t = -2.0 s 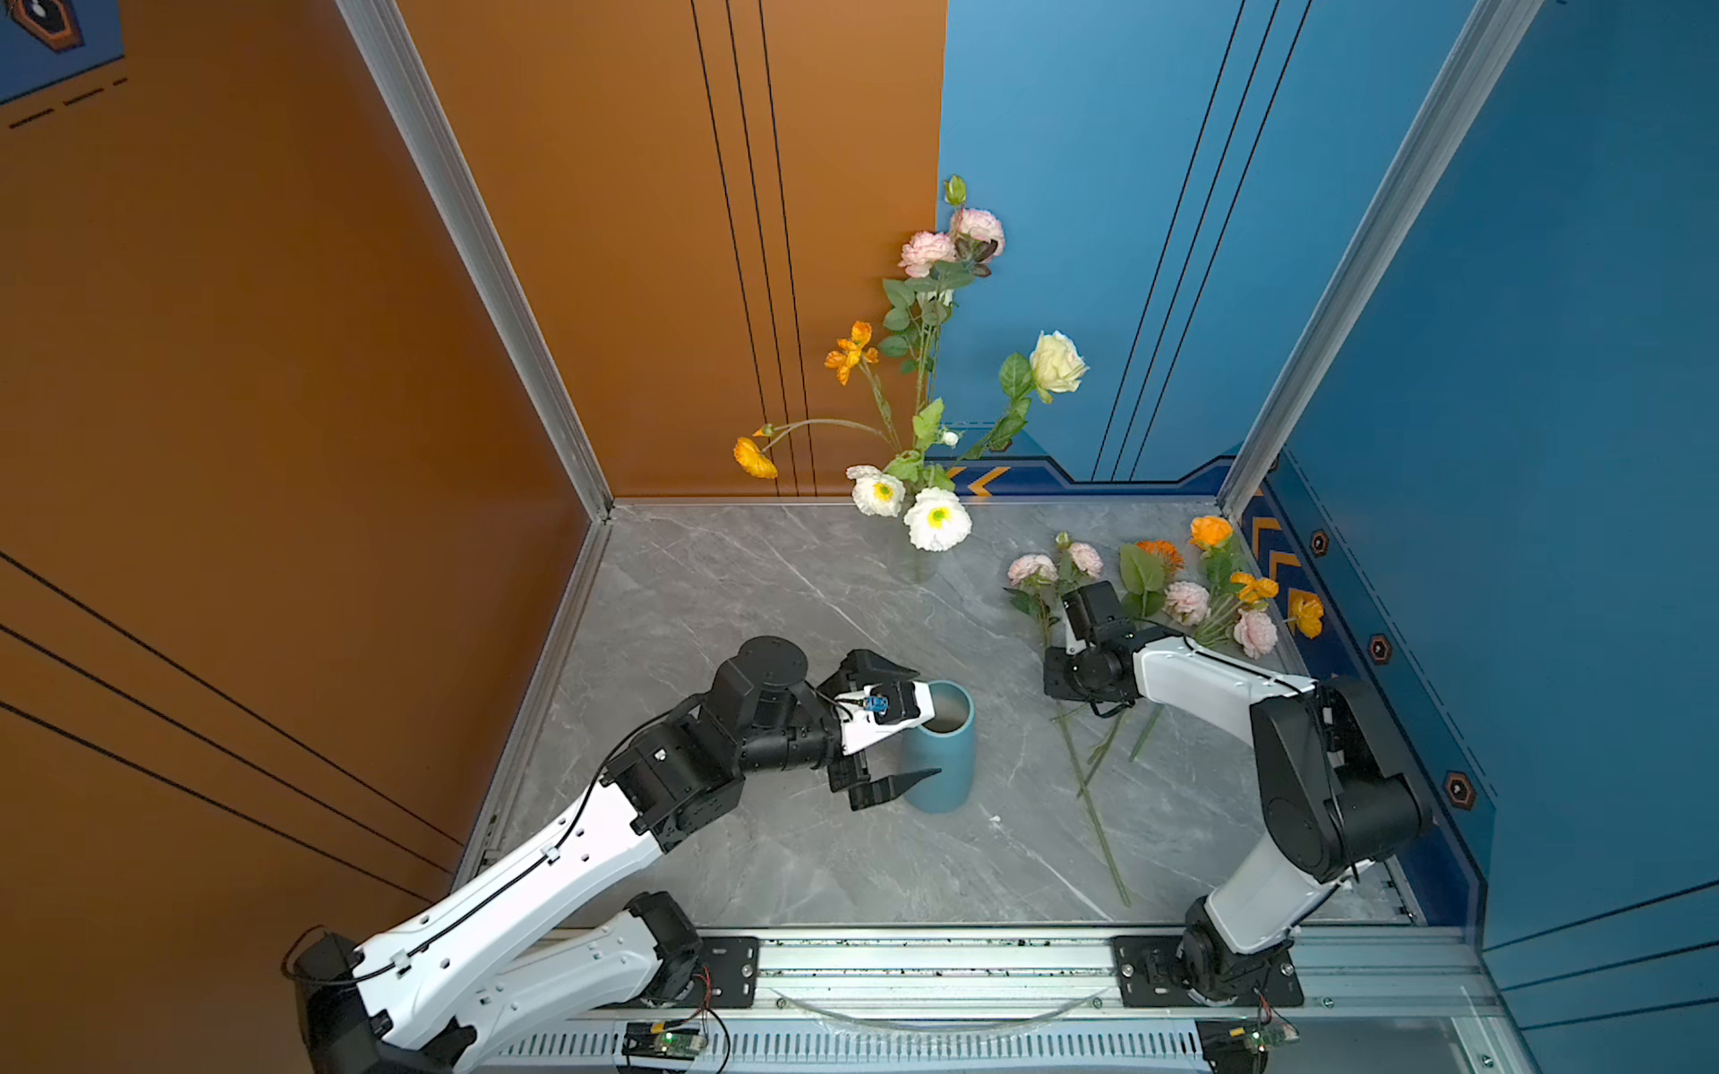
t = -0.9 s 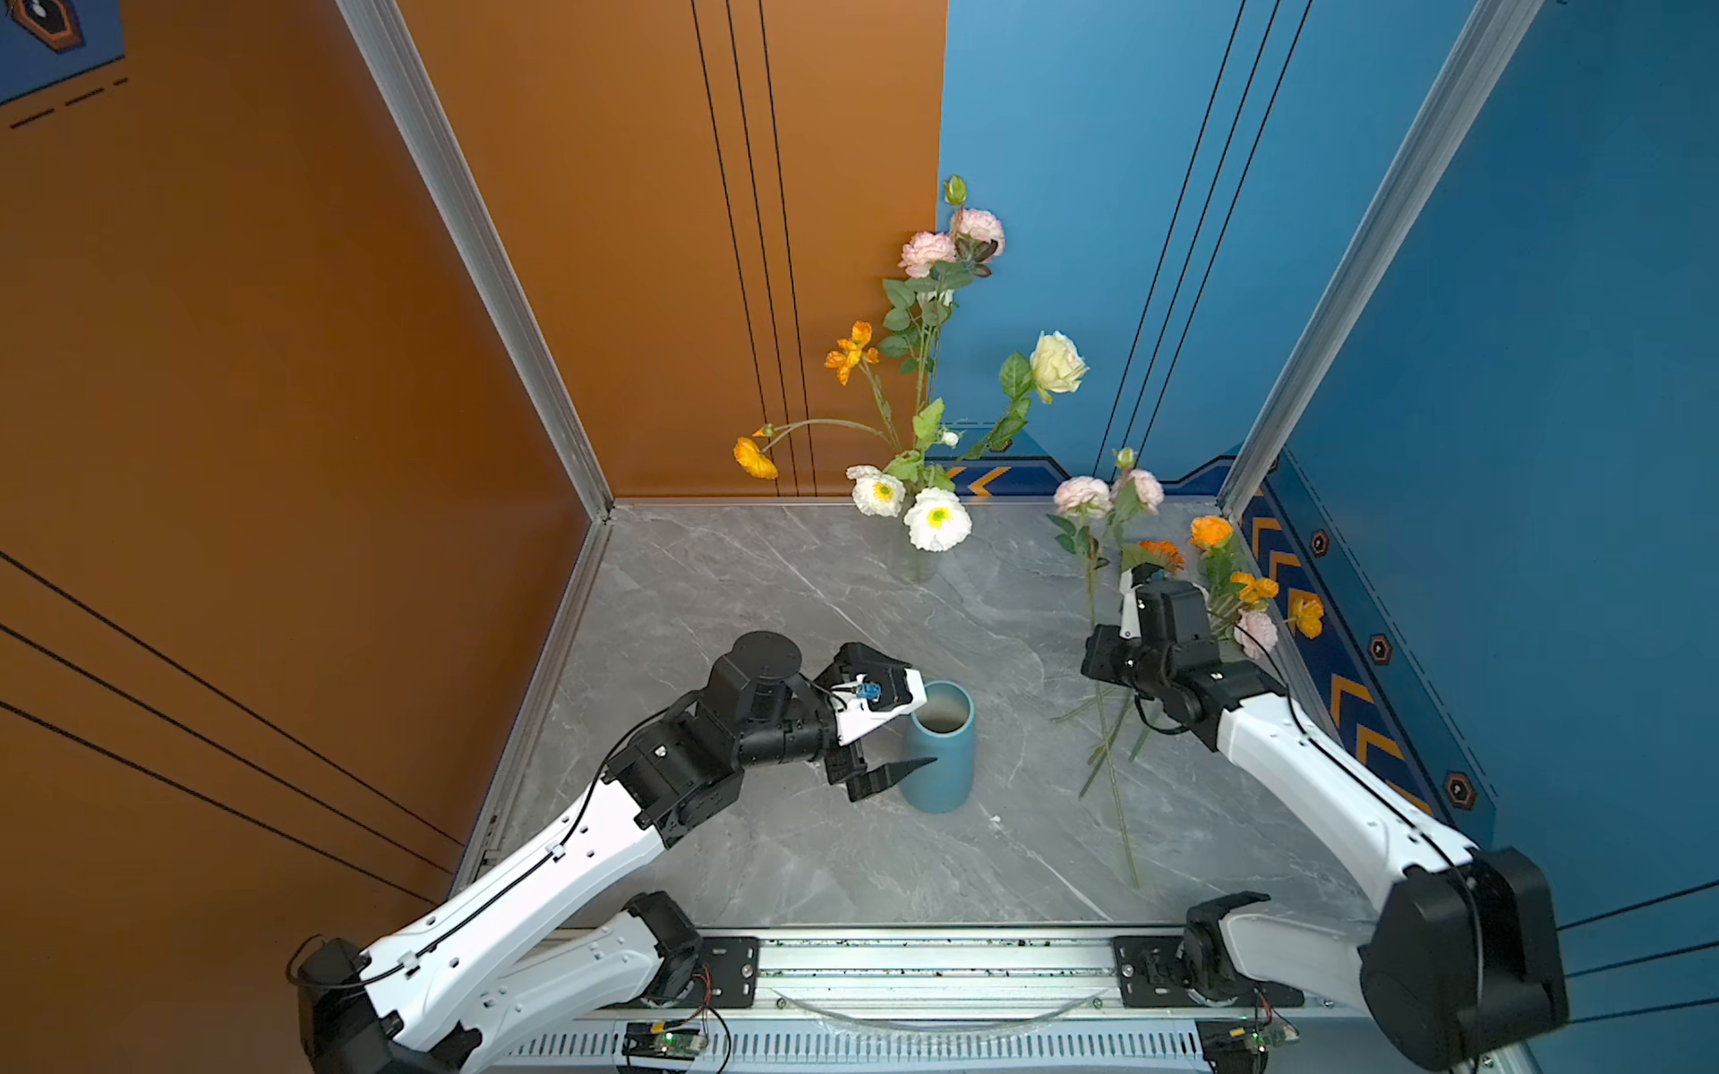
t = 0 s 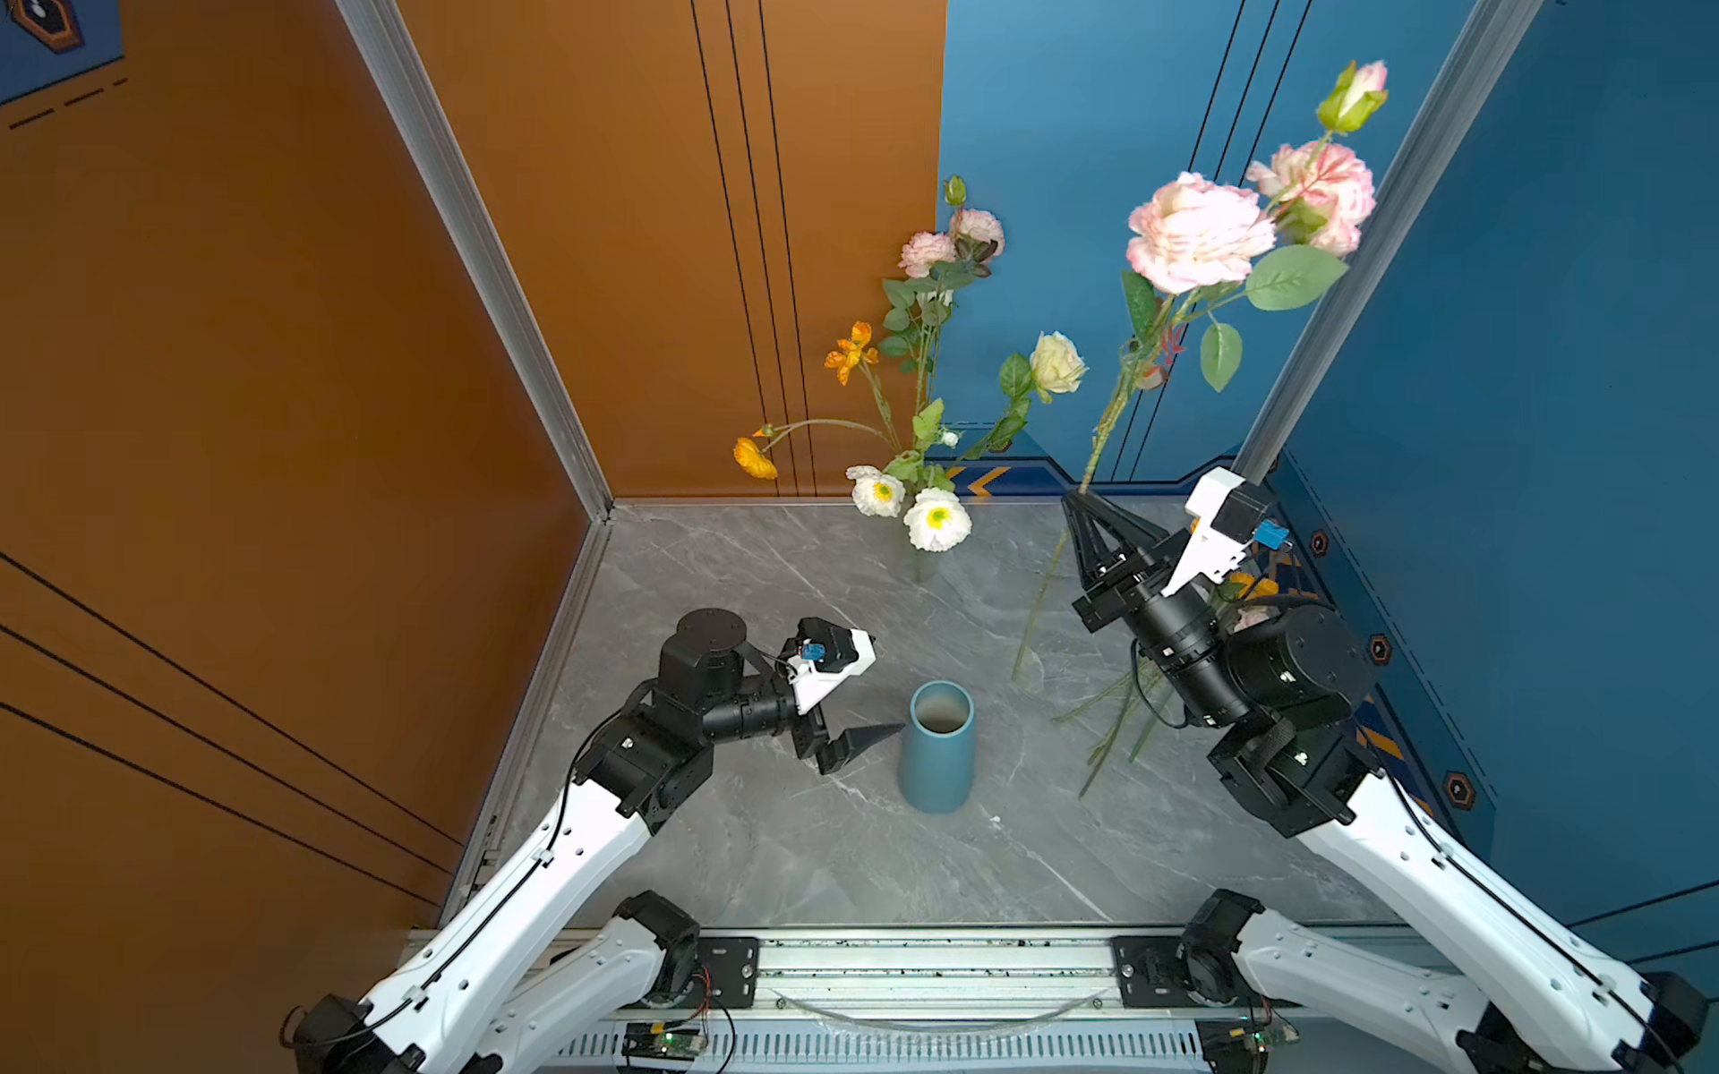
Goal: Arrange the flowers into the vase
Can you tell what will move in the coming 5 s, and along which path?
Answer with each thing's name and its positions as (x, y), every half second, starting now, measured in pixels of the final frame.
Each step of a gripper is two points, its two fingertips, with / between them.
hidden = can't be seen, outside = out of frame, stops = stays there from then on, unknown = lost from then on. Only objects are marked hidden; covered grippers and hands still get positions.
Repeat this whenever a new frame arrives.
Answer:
leafy pink rose spray: (1195, 303) (1048, 290) (993, 301) (938, 312) (925, 286) (853, 410) (829, 499) (835, 528) (798, 550) (825, 524) (815, 527)
robot's left gripper: (873, 643)/(900, 724) (874, 647)/(899, 727) (880, 662)/(903, 747) (877, 670)/(900, 757) (879, 677)/(902, 768) (868, 688)/(893, 779) (862, 696)/(887, 783) (862, 696)/(888, 782) (877, 709)/(897, 798) (962, 727)/(971, 828) (1010, 687)/(1025, 774)
robot's right gripper: (1070, 496)/(1073, 494) (973, 513)/(976, 510) (912, 548)/(915, 546) (914, 545)/(917, 542) (913, 529)/(917, 525) (880, 596)/(883, 593) (872, 639)/(875, 636) (879, 645)/(888, 637) (918, 646)/(947, 622) (1139, 639)/(1166, 651) (1143, 656)/(1159, 664)

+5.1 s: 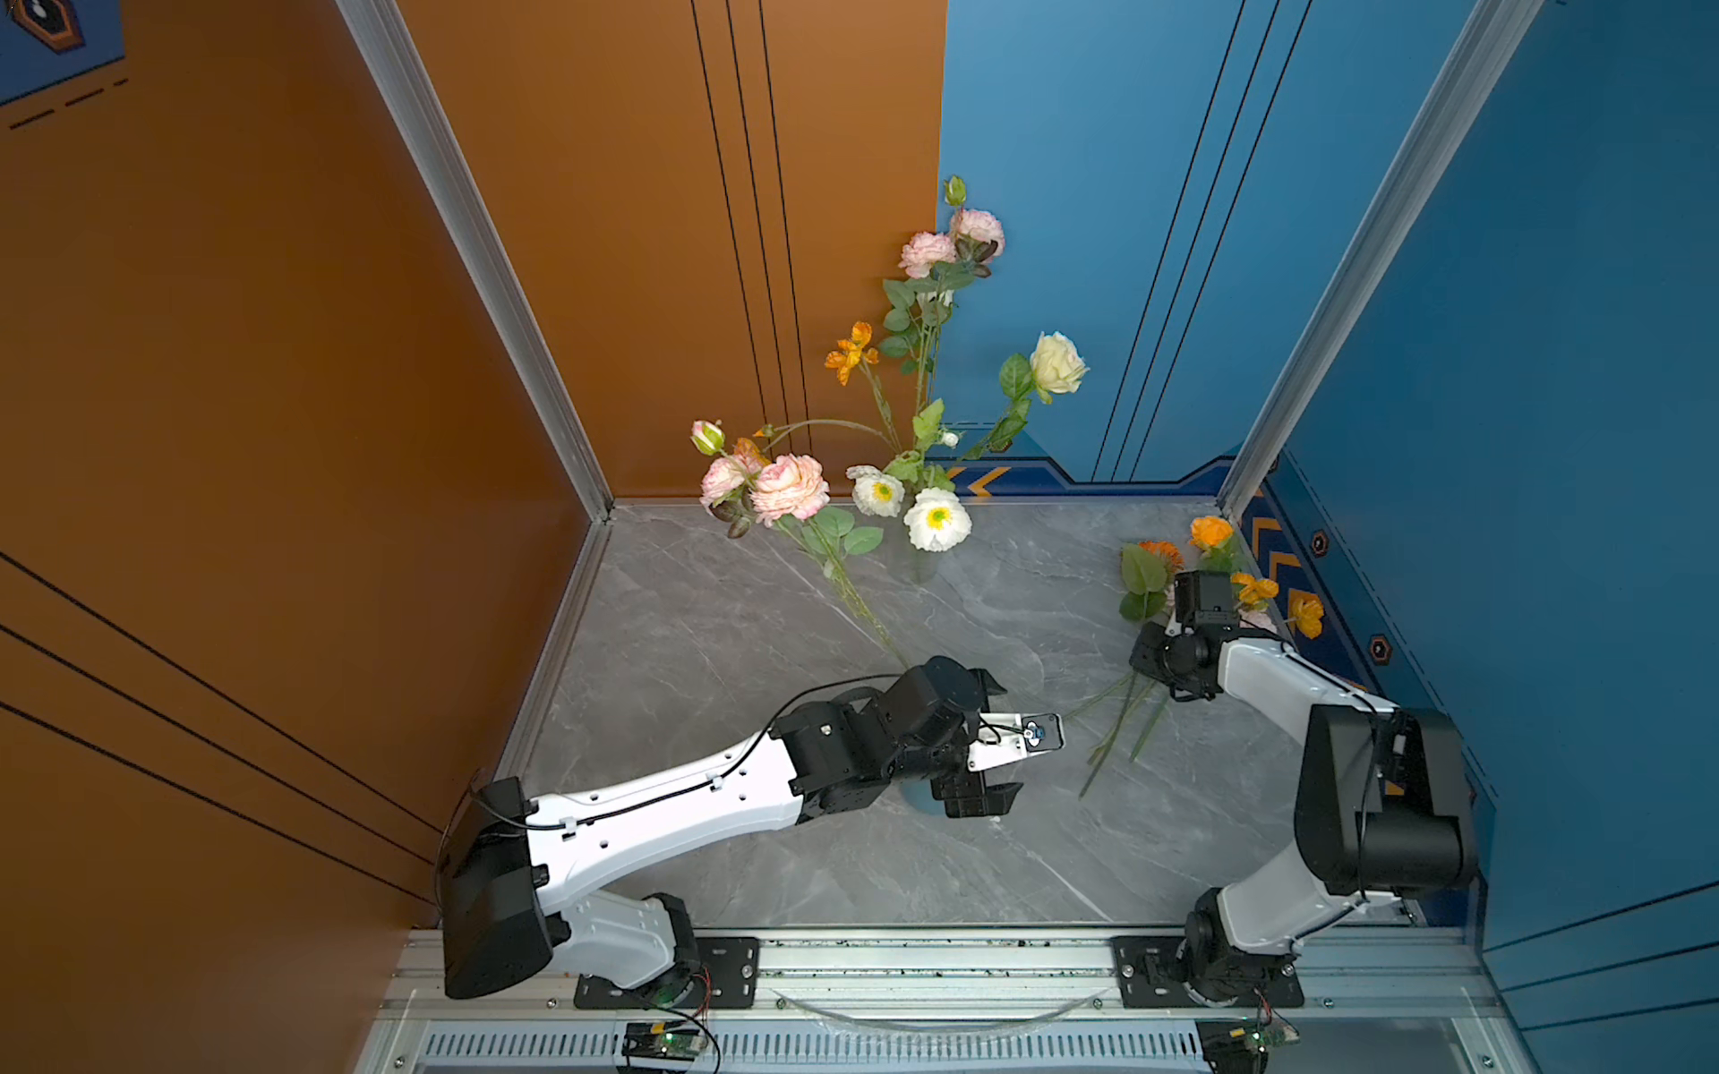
red-orange gerbera: (1139, 618) (1139, 618) (1138, 617) (1145, 593) (1188, 497) (1135, 450) (1062, 448) (1036, 498) (1026, 534) (1024, 561) (1022, 572)
robot's left gripper: (1004, 694)/(1018, 782) (1017, 690)/(1032, 783) (1019, 693)/(1033, 786) (1019, 700)/(1031, 794) (960, 699)/(965, 807) (868, 689)/(883, 785) (876, 701)/(888, 797) stops
robot's right gripper: (1143, 658)/(1155, 664) (1138, 628)/(1149, 632) (1135, 640)/(1149, 644) (1139, 629)/(1142, 630) (1165, 543)/(1168, 544) (1107, 517)/(1110, 517) (1047, 498)/(1051, 497) (1008, 578)/(1011, 578) (1002, 596)/(1006, 596) (989, 609)/(1016, 606) (1041, 663)/(1101, 662)

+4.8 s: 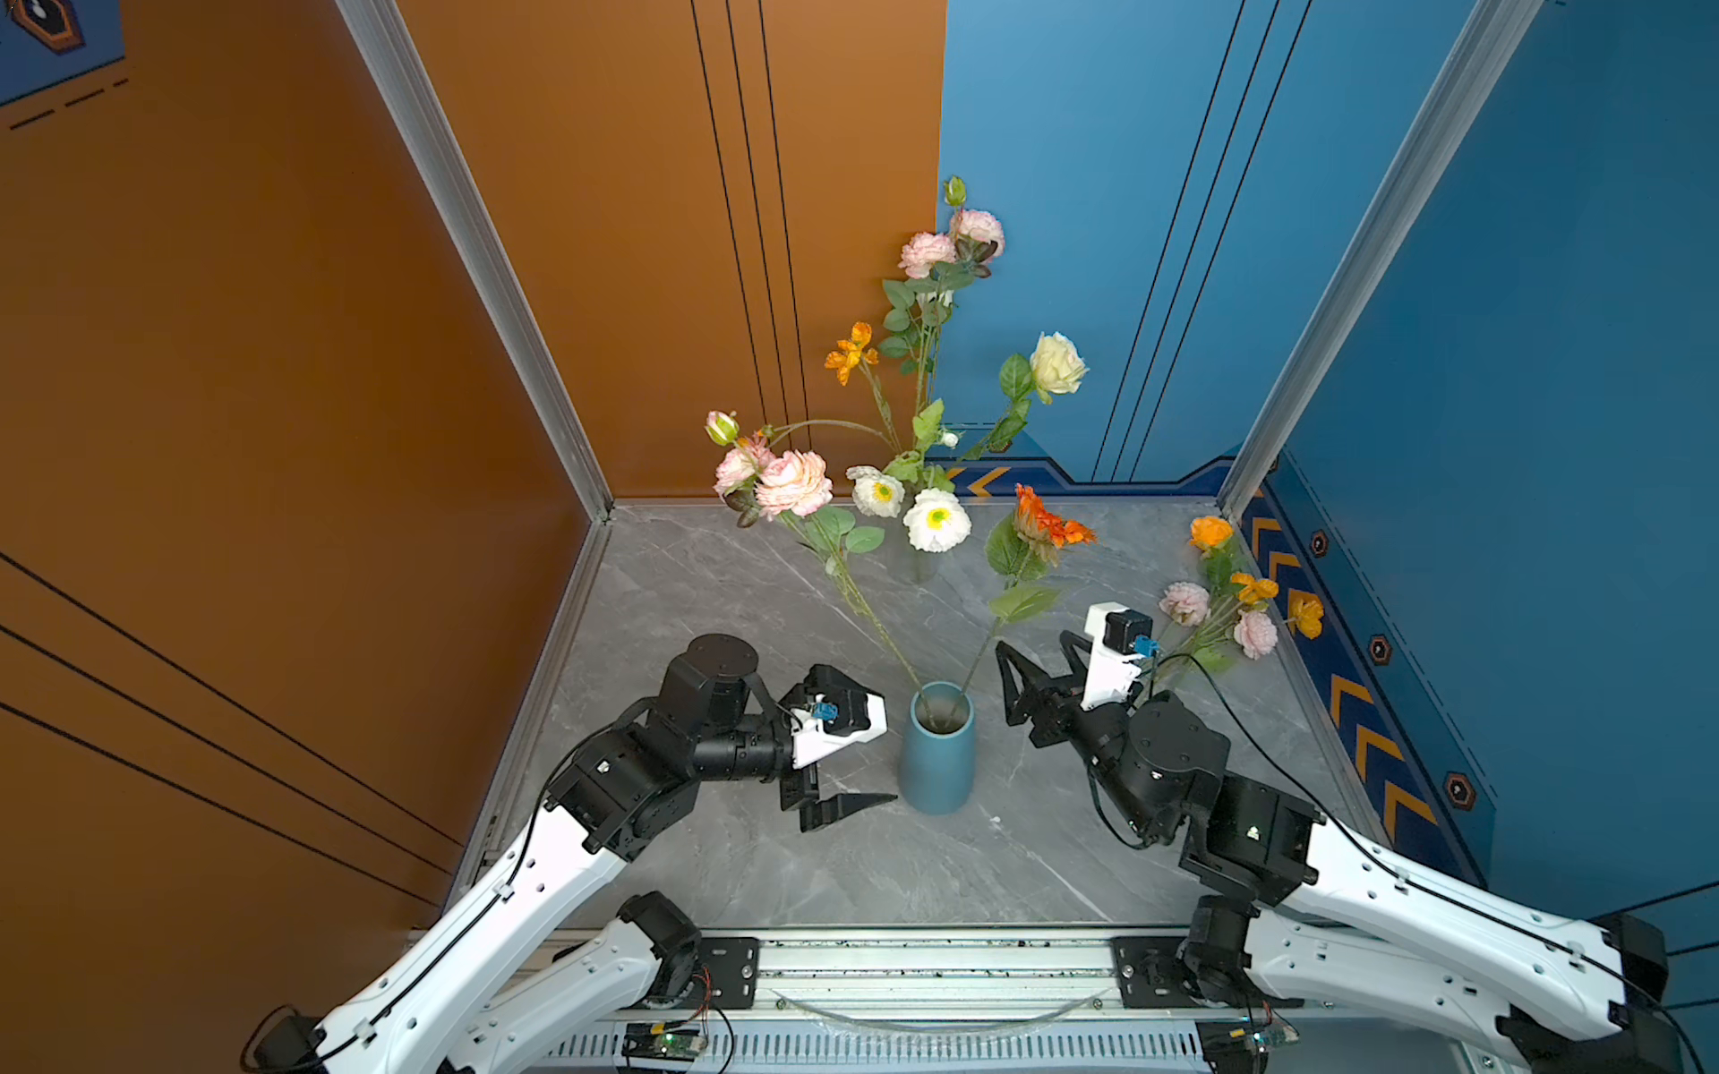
yellow rose: (1198, 601) (1198, 601) (1198, 601) (1198, 601) (1192, 599) (1207, 498) (1198, 380) (1084, 307) (953, 363) (914, 457) (889, 489)
robot's left gripper: (881, 701)/(893, 795) (918, 722)/(928, 816) (925, 718)/(939, 811) (924, 718)/(939, 811) (924, 719)/(938, 812) (922, 718)/(937, 812) (909, 709)/(925, 807) (884, 690)/(907, 784) stops
robot's right gripper: (999, 646)/(1060, 636) (1160, 661)/(1198, 681) (1170, 672)/(1188, 684) (1171, 666)/(1184, 674) (1174, 672)/(1178, 675) (1187, 610)/(1190, 612) (1187, 553)/(1190, 554) (1082, 538)/(1085, 536) (964, 589)/(968, 587) (954, 627)/(957, 626) (938, 660)/(941, 659)

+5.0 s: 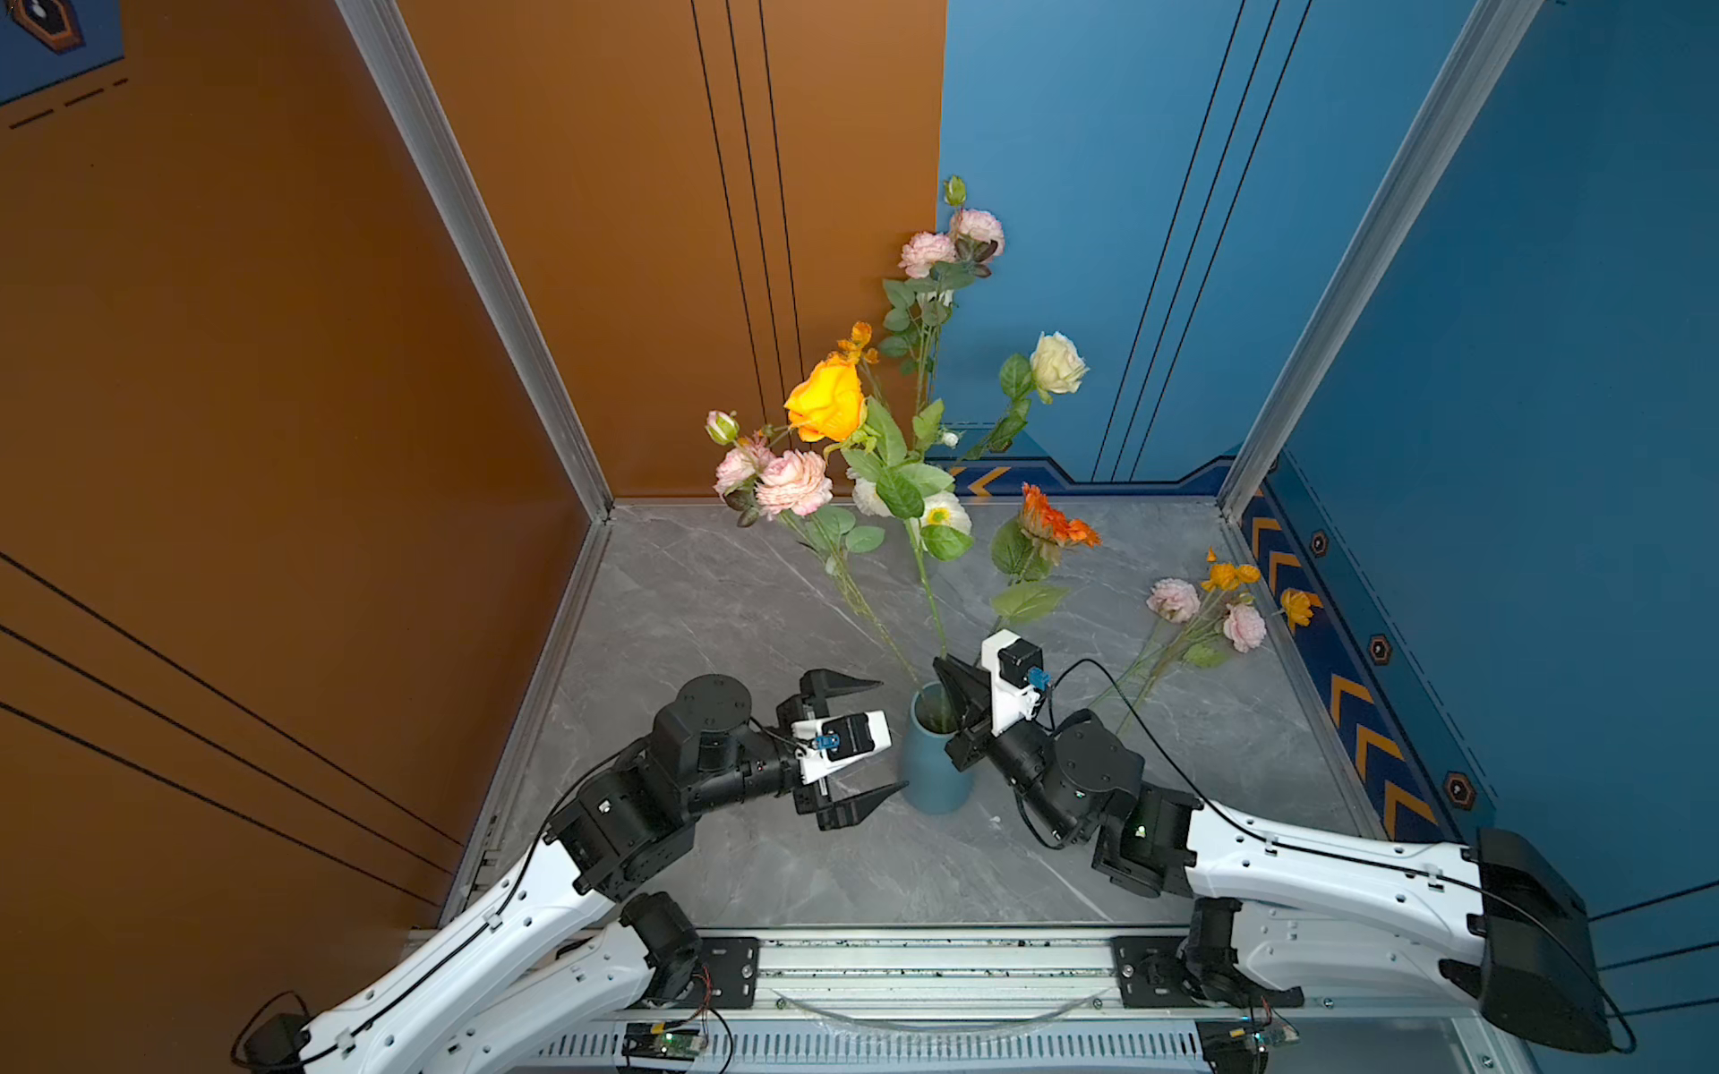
yellow rose: (889, 489) (902, 527) (907, 552) stops
robot's left gripper: (880, 686)/(903, 779) (881, 686)/(904, 779) (882, 686)/(905, 779) (894, 697)/(912, 791) (926, 733)/(933, 830) stops
robot's right gripper: (938, 660)/(941, 659) (946, 679)/(952, 676) (942, 686)/(964, 675) (1087, 637)/(1138, 644) (1156, 681)/(1181, 701) (1147, 673)/(1167, 688) (1130, 650)/(1150, 663) (1126, 658)/(1146, 670) (1155, 648)/(1175, 661) (1149, 671)/(1168, 683) (1146, 662)/(1156, 668)

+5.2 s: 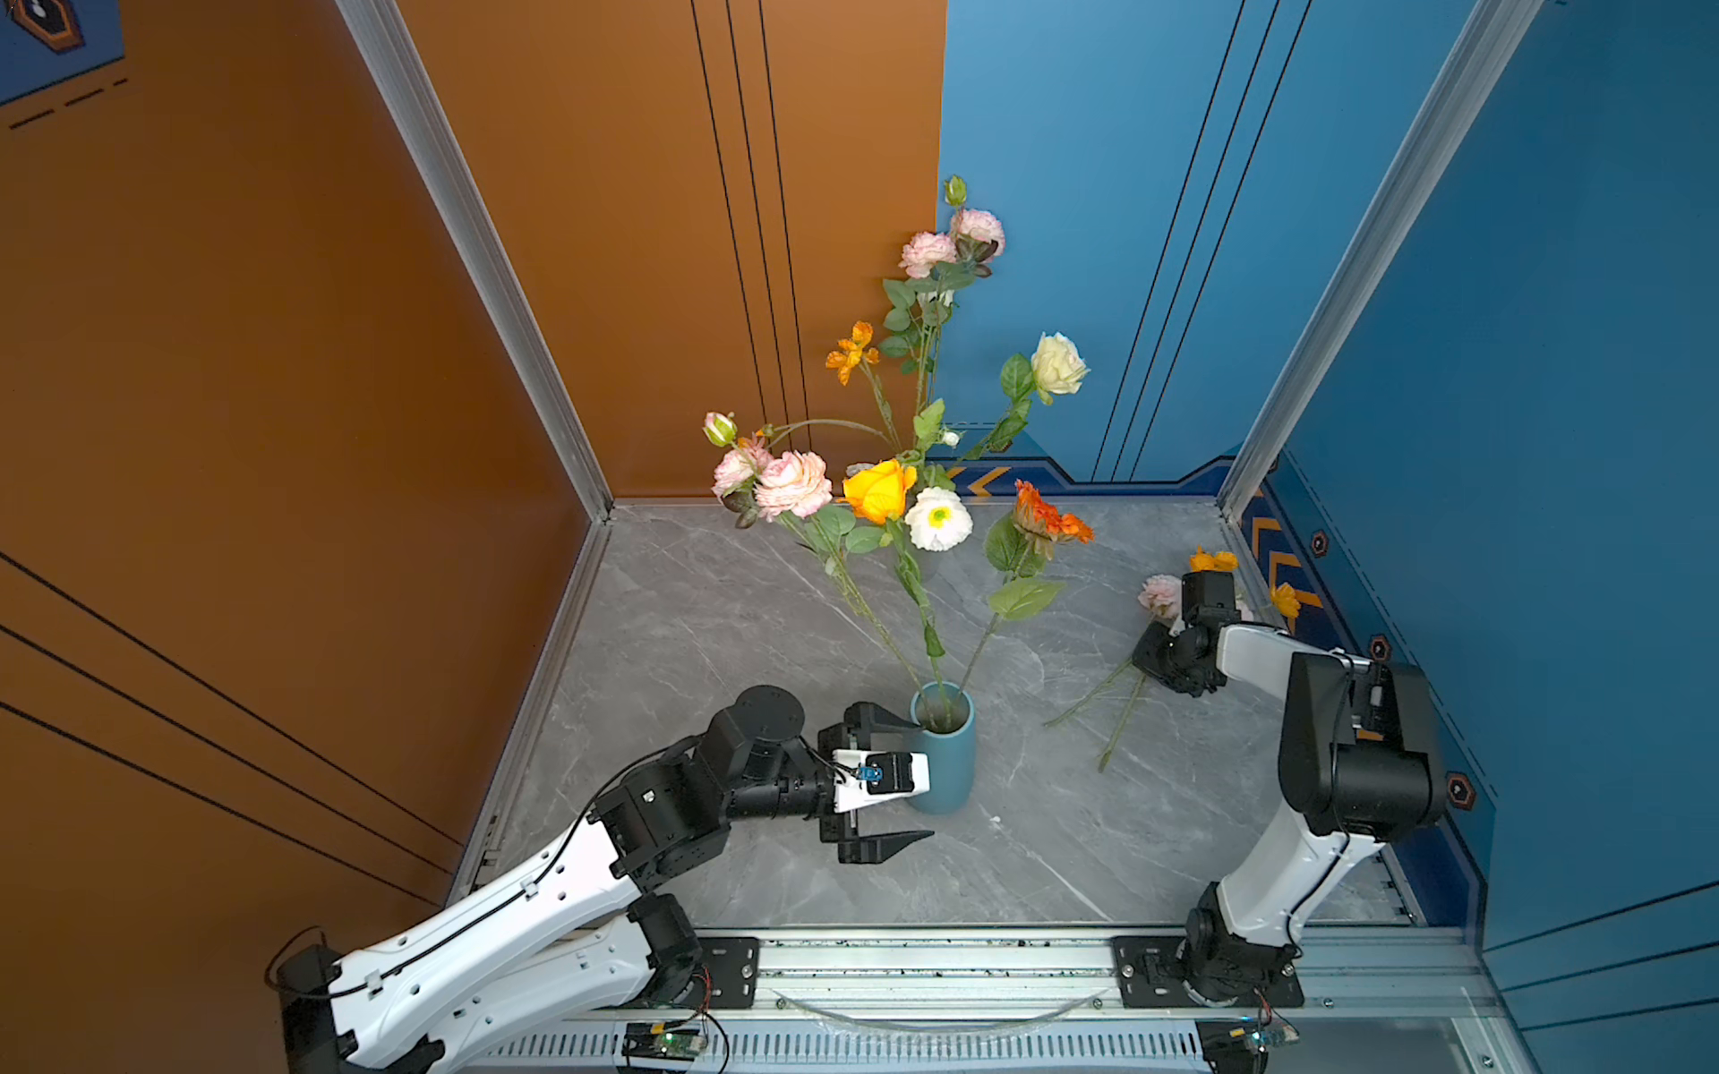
orange poppy spray: (1198, 615) (1221, 545) (1303, 478) (1300, 451) (1272, 440) (1117, 524) (1094, 556) (1076, 589) (1079, 617) (1097, 623) (1108, 623)
pale pink two-bloom flower stem: (1174, 639) (1163, 628) (1123, 615) stops
robot's left gripper: (922, 732)/(930, 830) (922, 732)/(930, 830) (920, 731)/(927, 830) (888, 708)/(905, 804) stops
robot's right gripper: (1143, 663)/(1150, 668) (1158, 631)/(1160, 633) (1210, 570)/(1213, 571) (1161, 535)/(1163, 535) (1079, 565)/(1082, 563) (980, 603)/(983, 601) (980, 636)/(983, 634) (965, 671)/(968, 670) (966, 676)/(972, 675) (981, 677)/(1001, 673) (963, 697)/(1009, 686)

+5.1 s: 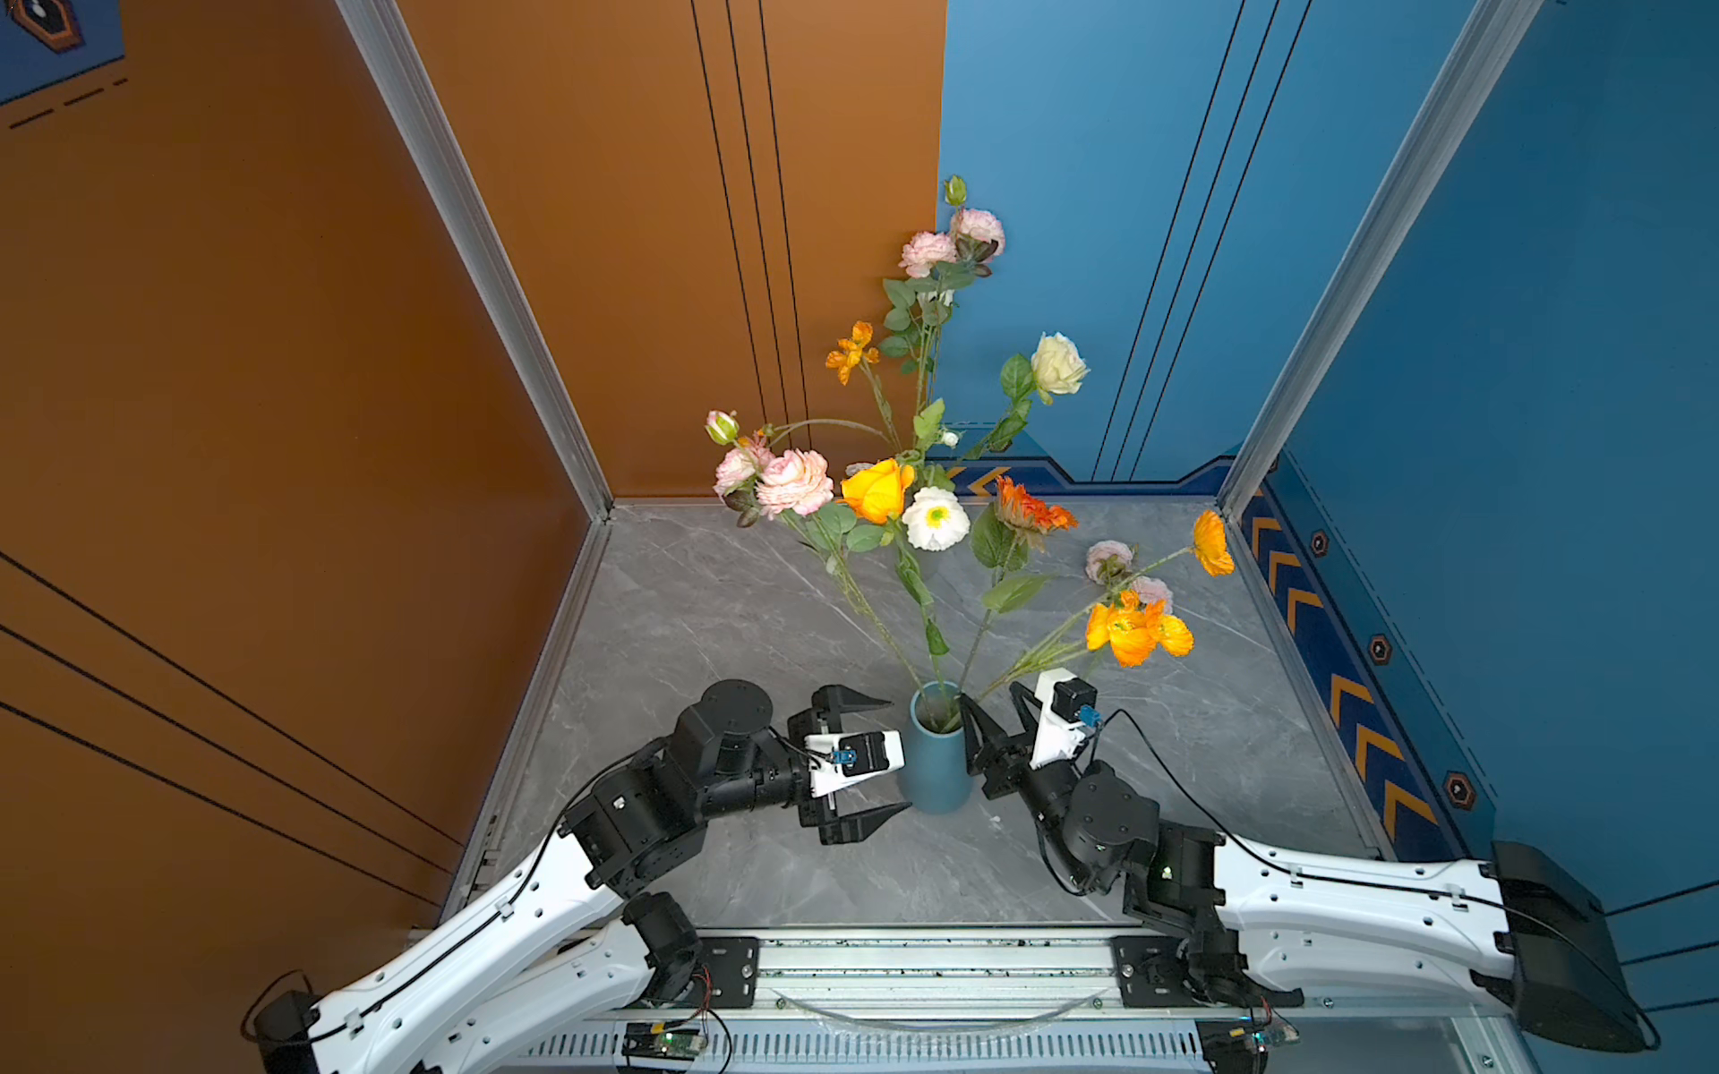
orange poppy spray: (1109, 623) (1093, 650) (1076, 680) stops
pale pink two-bloom flower stem: (1120, 612) (1120, 612) (1120, 612) (1120, 612) (1120, 612) (1120, 612) (1120, 612) (1118, 607) (1129, 578) (1197, 503) (1266, 427)
robot's left gripper: (890, 706)/(906, 800) (891, 707)/(907, 800) (918, 736)/(924, 833) (915, 733)/(923, 830) (911, 729)/(920, 824) (911, 728)/(920, 824) (910, 728)/(920, 824) (910, 728)/(919, 824) (906, 723)/(917, 817) (915, 719)/(941, 796) (989, 737)/(1000, 799)
robot's right gripper: (962, 699)/(1011, 687) (1031, 722)/(1080, 716) (1124, 718)/(1162, 740) (1096, 665)/(1119, 681) (1087, 637)/(1104, 650) (1083, 643)/(1098, 654) (1082, 646)/(1093, 654) (1077, 647)/(1082, 651) (1109, 625)/(1112, 627) (1239, 626)/(1243, 628) (1241, 575)/(1244, 573)

